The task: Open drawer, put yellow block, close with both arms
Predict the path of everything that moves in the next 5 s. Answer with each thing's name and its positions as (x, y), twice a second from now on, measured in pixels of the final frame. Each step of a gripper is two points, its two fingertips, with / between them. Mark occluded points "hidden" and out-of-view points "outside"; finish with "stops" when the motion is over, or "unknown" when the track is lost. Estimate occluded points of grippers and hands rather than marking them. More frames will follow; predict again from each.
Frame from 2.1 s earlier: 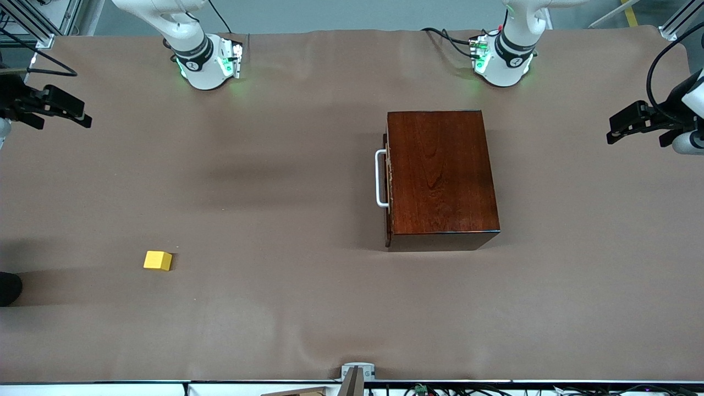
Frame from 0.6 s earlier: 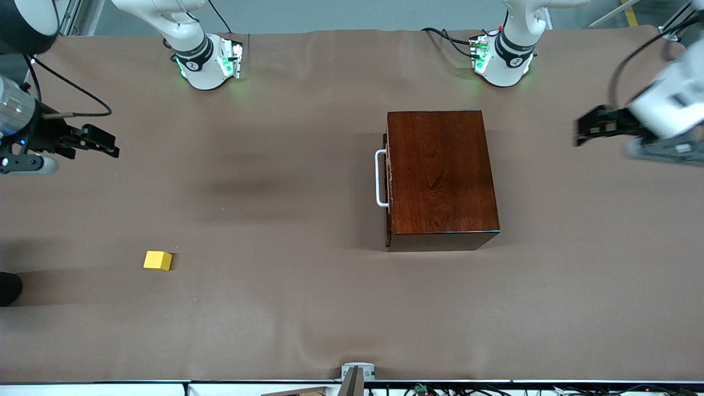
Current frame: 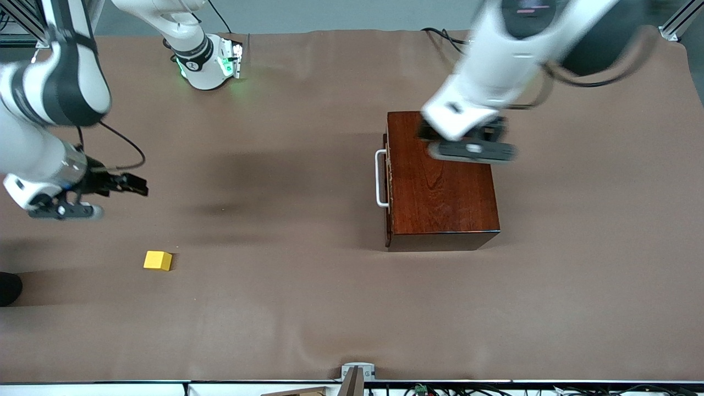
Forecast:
yellow block: (157, 261) (157, 261) (157, 261) (157, 261) (158, 260) (153, 257) (143, 252) (134, 249) (139, 242) (157, 233) (165, 229)
wooden drawer with white handle: (429, 181) (429, 181) (429, 181) (429, 181) (429, 181) (429, 181) (424, 181) (411, 181) (401, 181) (390, 181) (383, 181)
robot's left gripper: (430, 145)/(473, 148) (343, 146)/(379, 146) (339, 165)/(370, 164) (344, 169)/(374, 169) (350, 172)/(380, 171) (352, 175)/(381, 174) (346, 180)/(375, 178) (325, 182)/(355, 180) (317, 182)/(347, 180) (306, 180)/(336, 179) (299, 179)/(329, 179)
robot's right gripper: (109, 193)/(145, 192) (140, 226)/(171, 226) (139, 247)/(169, 246) (137, 259)/(167, 258) (153, 256)/(169, 256) (146, 258)/(163, 253) (134, 255)/(150, 242) (125, 257)/(136, 239) (133, 251)/(138, 230) (150, 245)/(152, 224) (159, 240)/(160, 219)

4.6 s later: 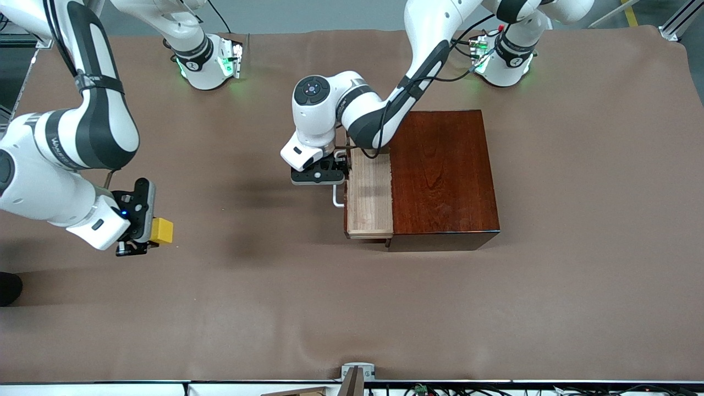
yellow block: (161, 231) (166, 228) (171, 225) (184, 221) (211, 216) (281, 201) (338, 187) (370, 178) stops
wooden drawer with white handle: (388, 181) (381, 181) (374, 181) stops
robot's left gripper: (305, 180)/(336, 179) (295, 179)/(326, 179) (290, 178)/(321, 180) (281, 175)/(313, 177) (348, 181)/(387, 172) (494, 163)/(538, 150) (562, 165)/(605, 156) (582, 166)/(626, 164) stops
robot's right gripper: (154, 244)/(156, 223) (160, 240)/(161, 219) (165, 238)/(166, 217) (169, 236)/(169, 215) (199, 231)/(198, 210) (284, 206)/(282, 186) (337, 195)/(335, 176) (367, 186)/(364, 169) (370, 195)/(365, 168) (336, 197)/(339, 164) (213, 212)/(237, 180)

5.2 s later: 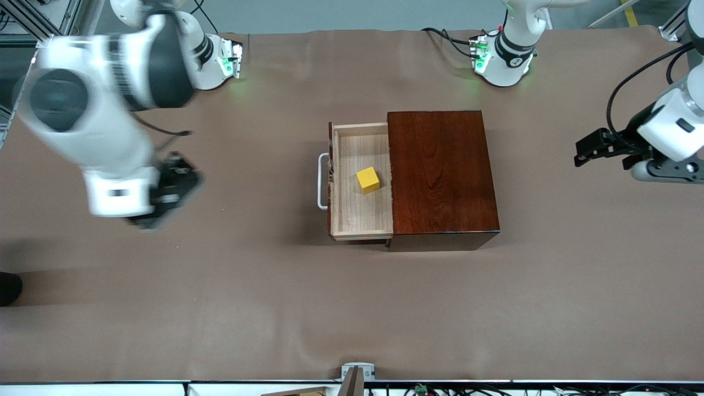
yellow block: (368, 180) (368, 180) (368, 180) (368, 180) (368, 180) (368, 180) (371, 180) (385, 180) hidden hidden hidden
wooden drawer with white handle: (373, 181) (373, 181) (373, 181) (373, 181) (373, 181) (373, 181) (376, 181) (399, 181) (424, 181) stops
robot's left gripper: (578, 163)/(623, 166) (512, 155)/(553, 177) (393, 132)/(415, 166) (319, 141)/(329, 174) (315, 156)/(318, 187) (321, 166)/(322, 196) (324, 169)/(324, 198) (344, 167)/(346, 197) (378, 165)/(380, 195) (383, 164)/(387, 194) (351, 154)/(376, 175)
robot's right gripper: (154, 216)/(187, 185) (87, 196)/(129, 178) (79, 152)/(124, 142) (56, 137)/(101, 133) (48, 134)/(93, 132) (43, 135)/(88, 134) (45, 135)/(89, 134) (47, 136)/(91, 135) stops

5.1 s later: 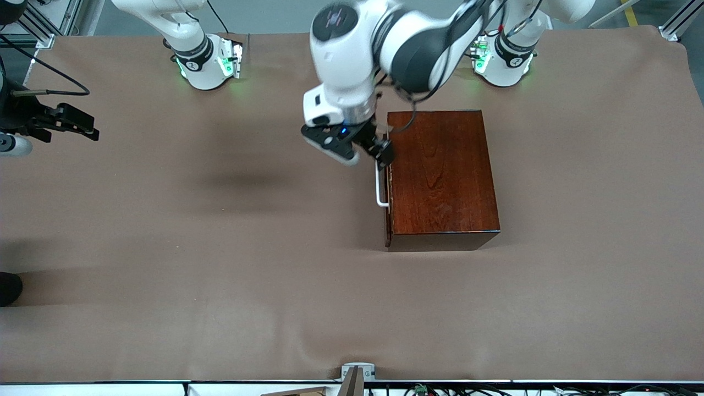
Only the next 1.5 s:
robot's left gripper: (350, 150)/(381, 167) (425, 157)/(472, 158) (538, 172)/(584, 160) (591, 162)/(634, 157)

